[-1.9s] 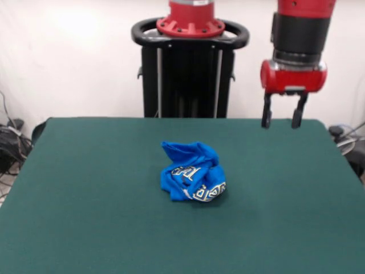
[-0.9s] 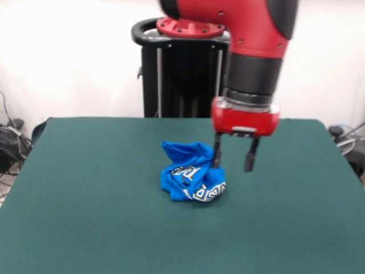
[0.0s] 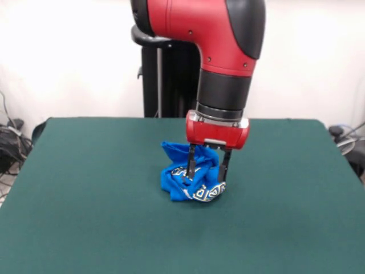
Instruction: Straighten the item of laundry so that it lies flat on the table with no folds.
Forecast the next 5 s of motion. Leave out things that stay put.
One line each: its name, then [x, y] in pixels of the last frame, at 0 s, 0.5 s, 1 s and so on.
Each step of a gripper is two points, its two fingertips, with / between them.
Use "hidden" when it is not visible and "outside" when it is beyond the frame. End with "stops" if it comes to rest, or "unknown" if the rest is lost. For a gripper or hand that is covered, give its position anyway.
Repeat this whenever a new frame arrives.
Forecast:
blue printed T-shirt: [193, 172] [193, 172] [193, 172] [193, 172] [193, 172] [193, 172] [190, 169] [190, 170] [195, 167] [205, 157] [224, 139]
gripper: [217, 180]/[196, 177] [221, 168]/[201, 166] [223, 160]/[204, 158] [228, 163]/[210, 160] [227, 166]/[209, 161] [204, 159]/[187, 151] [185, 151]/[170, 142] [178, 157]/[163, 151] [187, 160]/[181, 158] [214, 140]/[214, 140] [227, 105]/[227, 105]

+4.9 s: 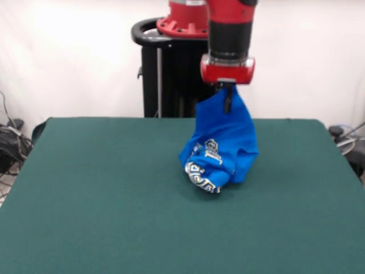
blue printed T-shirt: [220, 141] [240, 134] [264, 126] [295, 102] [331, 81] [345, 86] [323, 186] [221, 217] [185, 229] [192, 223] [188, 207]
gripper: [225, 112]/[225, 112] [253, 88]/[253, 88] [291, 49]/[291, 49] outside outside outside [334, 27]/[334, 27] [158, 119]/[158, 119] [133, 125]/[133, 125] [180, 120]/[180, 120] [175, 104]/[175, 104]

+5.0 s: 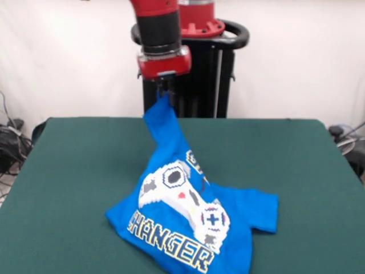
blue printed T-shirt: [188, 207] [178, 189] [183, 169] [197, 146] [196, 148] stops
gripper: [165, 101]/[165, 101] [152, 95]/[152, 95] [205, 79]/[205, 79] [240, 63]/[228, 67] [228, 93]/[212, 97] [231, 91]/[213, 93] [253, 76]/[235, 77] [258, 102]/[239, 101] [238, 107]/[219, 105] [215, 121]/[198, 117] [210, 132]/[195, 129]

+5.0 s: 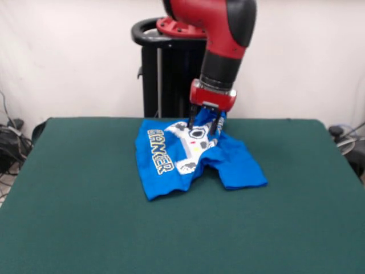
blue printed T-shirt: [196, 150] [196, 150] [196, 150] [196, 150] [196, 150] [194, 151] [189, 153] [177, 156] [167, 157] [162, 158] [161, 157]
gripper: [210, 132]/[195, 128] [206, 134]/[191, 130] [202, 135]/[187, 129] [194, 139]/[179, 133] [190, 142]/[176, 136] [188, 142]/[174, 135] [179, 144]/[165, 137] [153, 150]/[140, 142] [137, 154]/[124, 145] [131, 157]/[117, 148] [143, 148]/[131, 141]

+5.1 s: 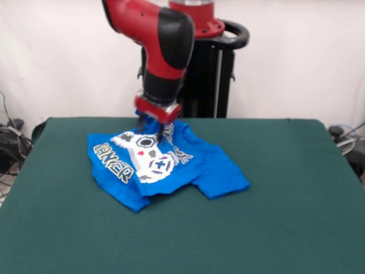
blue printed T-shirt: [161, 157] [161, 157] [161, 157] [161, 157] [161, 157] [161, 157] [161, 157] [161, 157] [161, 157] [161, 156] [167, 153]
gripper: [156, 139]/[144, 132] [190, 114]/[176, 110] [203, 127]/[187, 123] [246, 143]/[227, 139] [259, 145]/[240, 139] [213, 157]/[195, 149] [179, 159]/[179, 159] [225, 137]/[225, 137] [227, 140]/[227, 140] [189, 174]/[189, 174] [206, 163]/[206, 163]

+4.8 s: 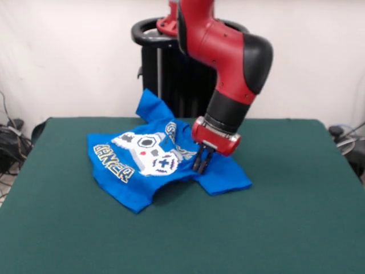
blue printed T-shirt: [162, 154] [176, 152] stops
gripper: [195, 172]/[195, 172] [234, 139]/[234, 139] [261, 128]/[261, 128] [260, 131]/[260, 131] [259, 127]/[259, 127] [200, 151]/[200, 151] [168, 164]/[168, 164] [160, 157]/[160, 157] [144, 143]/[144, 143] [133, 139]/[133, 139] [135, 147]/[135, 147]

